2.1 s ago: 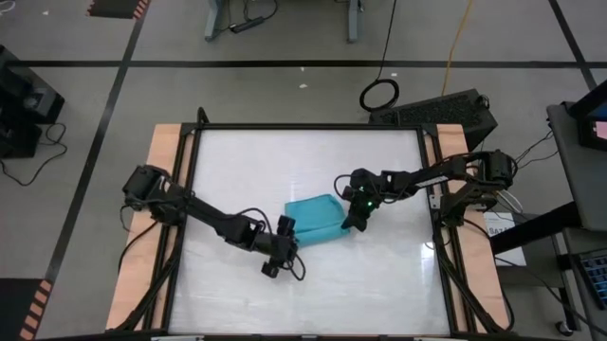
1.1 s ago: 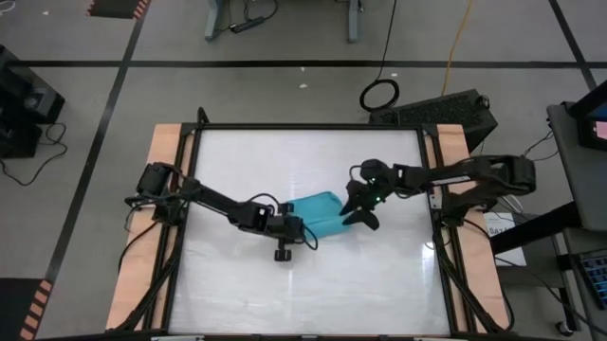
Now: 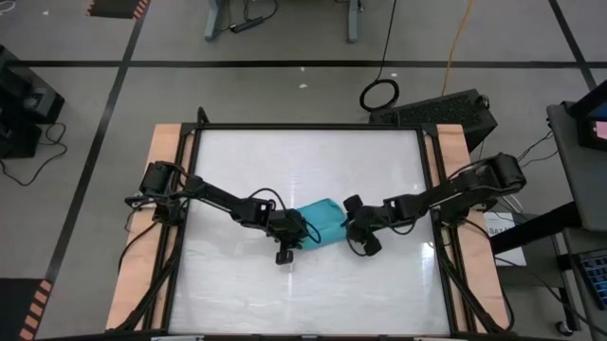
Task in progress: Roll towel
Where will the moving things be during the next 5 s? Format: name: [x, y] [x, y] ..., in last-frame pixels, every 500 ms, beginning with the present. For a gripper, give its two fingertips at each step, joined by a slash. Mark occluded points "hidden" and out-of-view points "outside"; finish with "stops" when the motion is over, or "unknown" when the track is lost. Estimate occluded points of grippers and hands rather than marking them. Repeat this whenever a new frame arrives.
teal towel: [320, 225] [320, 230] [324, 237] [326, 239] [326, 238] [324, 237] [325, 236] [325, 235] [325, 232] [326, 237] [326, 242]
robot's left gripper: [301, 247]/[301, 248] [300, 252]/[300, 253] [305, 256]/[305, 256] [304, 259]/[304, 260] [303, 256]/[304, 261] [300, 245]/[298, 258] [305, 254]/[300, 267] [303, 246]/[299, 258] [303, 242]/[302, 248] [305, 249]/[305, 250] [303, 256]/[303, 256]
robot's right gripper: [347, 237]/[342, 226] [342, 239]/[340, 236] [348, 248]/[348, 248] [349, 246]/[349, 246] [350, 243]/[351, 242] [351, 241]/[351, 241] [349, 240]/[349, 240] [348, 239]/[348, 239] [344, 234]/[345, 233] [352, 229]/[351, 221] [360, 250]/[354, 239]

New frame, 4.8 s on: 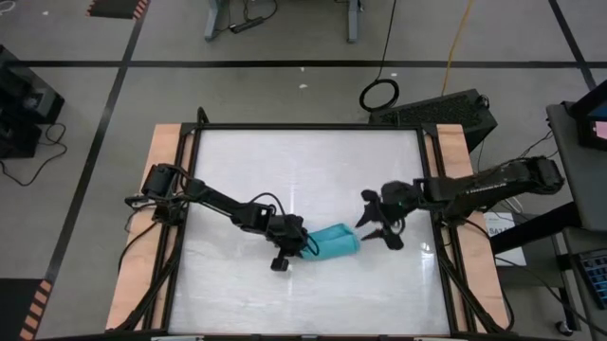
robot's left gripper: [303, 255]/[303, 256] [304, 255]/[303, 256] [304, 255]/[304, 256] [306, 255]/[305, 256] [300, 251]/[299, 252] [298, 246]/[298, 248] [294, 242]/[295, 244] stops
robot's right gripper: [361, 238]/[356, 228] [356, 254]/[350, 243] [352, 250]/[347, 240] [347, 245]/[346, 238] [353, 254]/[352, 254] [351, 240]/[351, 239] [351, 238]/[352, 237] [355, 239]/[353, 232] [349, 253]/[343, 245] [340, 248]/[335, 240] [342, 239]/[339, 230]

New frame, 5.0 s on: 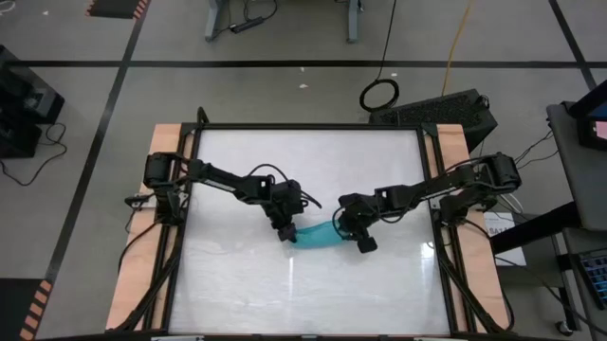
robot's left gripper: [295, 240]/[295, 242] [293, 240]/[295, 244] [296, 236]/[297, 240] [290, 232]/[290, 238] [309, 227]/[307, 235] [311, 243]/[308, 250] [311, 228]/[310, 236] stops
robot's right gripper: [342, 239]/[339, 230] [339, 228]/[339, 224] [343, 226]/[343, 226] [345, 229]/[345, 229] [344, 237]/[344, 237] [344, 233]/[344, 233] [344, 228]/[344, 227] [343, 225]/[344, 223] [341, 222]/[339, 214] [343, 231]/[341, 226] [347, 230]/[347, 225]

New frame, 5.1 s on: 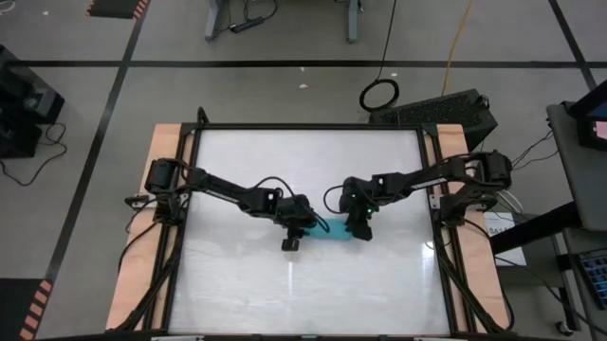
robot's left gripper: [310, 227]/[309, 235] [311, 225]/[310, 233] [286, 190]/[286, 199] [242, 178]/[244, 186] [238, 185]/[240, 191] stops
robot's right gripper: [347, 231]/[347, 226] [351, 227]/[350, 219] [385, 207]/[382, 197] [426, 188]/[424, 180] [416, 183]/[417, 176] [392, 192]/[391, 186] [382, 198]/[382, 192] stops

